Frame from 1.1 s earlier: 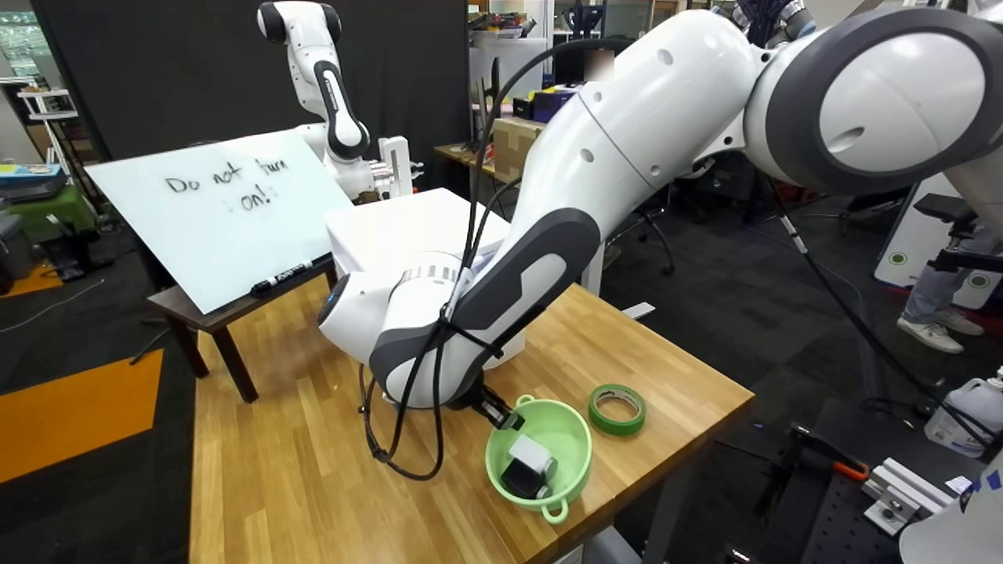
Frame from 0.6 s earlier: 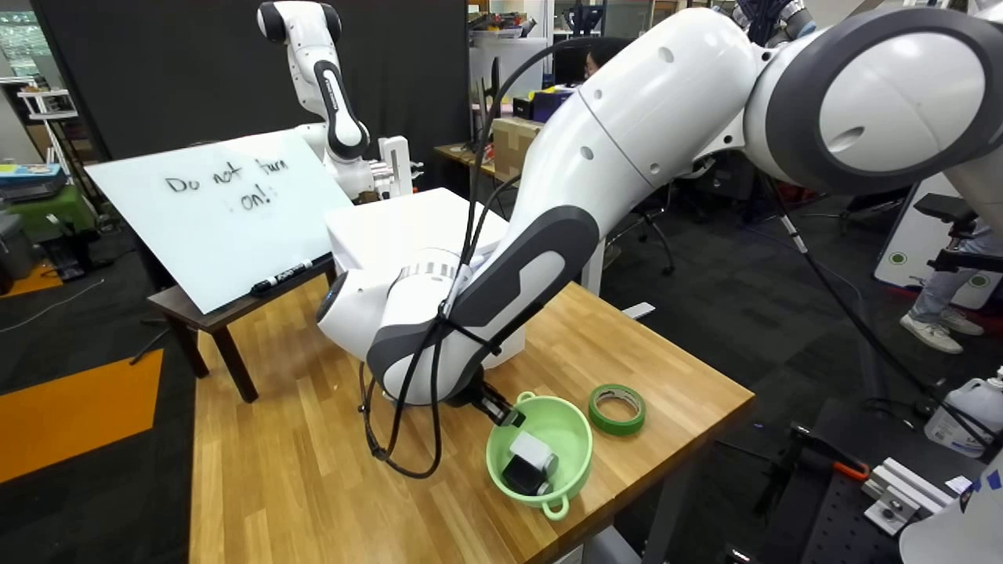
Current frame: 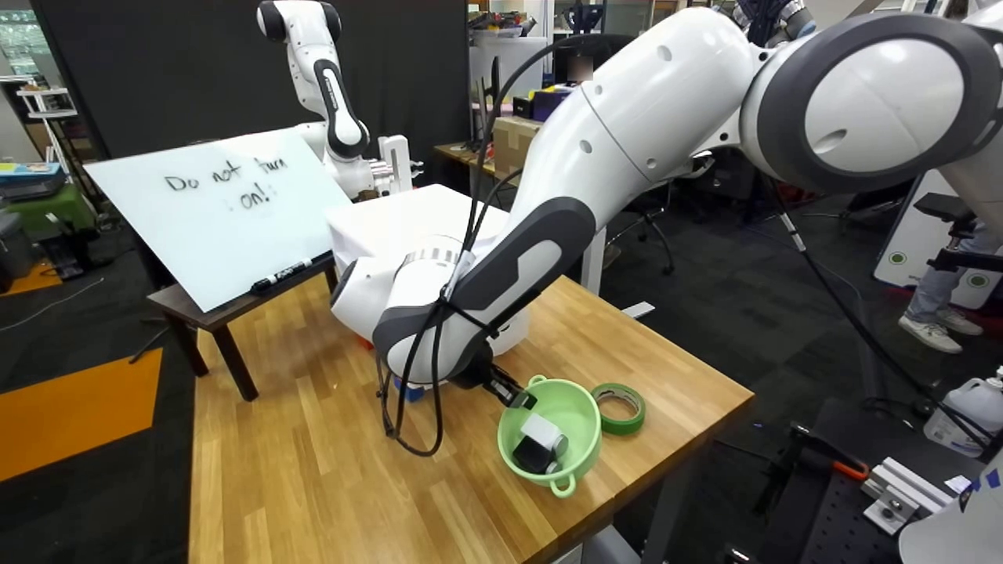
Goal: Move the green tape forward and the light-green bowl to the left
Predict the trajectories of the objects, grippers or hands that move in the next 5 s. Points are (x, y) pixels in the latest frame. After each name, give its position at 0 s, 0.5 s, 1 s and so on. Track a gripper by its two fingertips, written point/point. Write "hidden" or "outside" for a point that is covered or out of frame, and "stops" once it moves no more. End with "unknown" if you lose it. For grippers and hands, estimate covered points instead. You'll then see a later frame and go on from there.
light-green bowl: (550, 432) (550, 432) (550, 432) (537, 439) (516, 450) (495, 461) (494, 464) (494, 466) (497, 476) stops
gripper: (528, 401)/(531, 403) (528, 401)/(530, 404) (528, 401)/(530, 404) (518, 411)/(520, 413) (465, 438)/(469, 439) (460, 443)/(464, 444) (460, 447)/(464, 448) (460, 447)/(464, 447) (451, 444)/(474, 449) (437, 446)/(475, 455) (404, 464)/(449, 479)

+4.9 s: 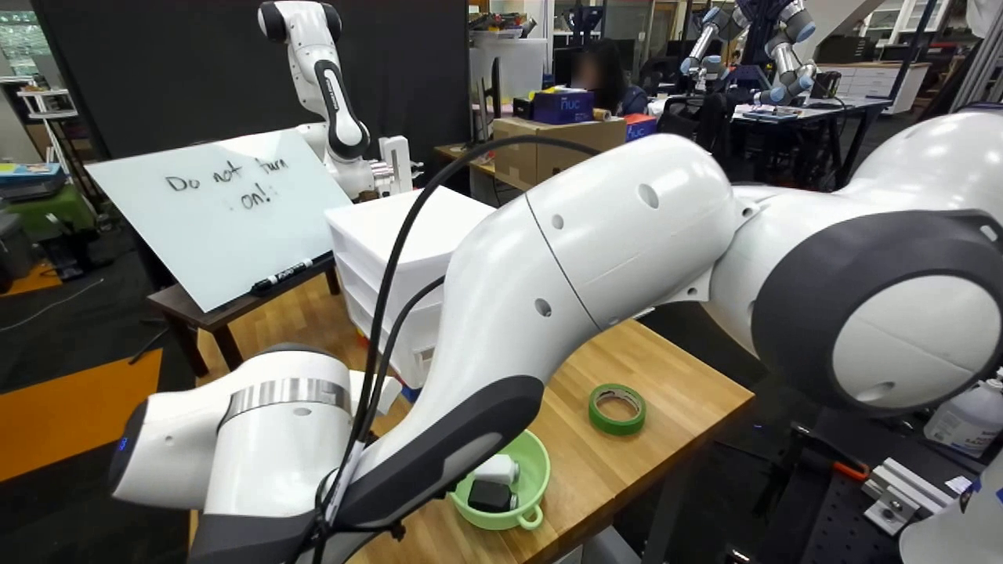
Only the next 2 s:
gripper: (408, 465)/(451, 479) (408, 479)/(454, 494) (415, 548)/outside outside outside

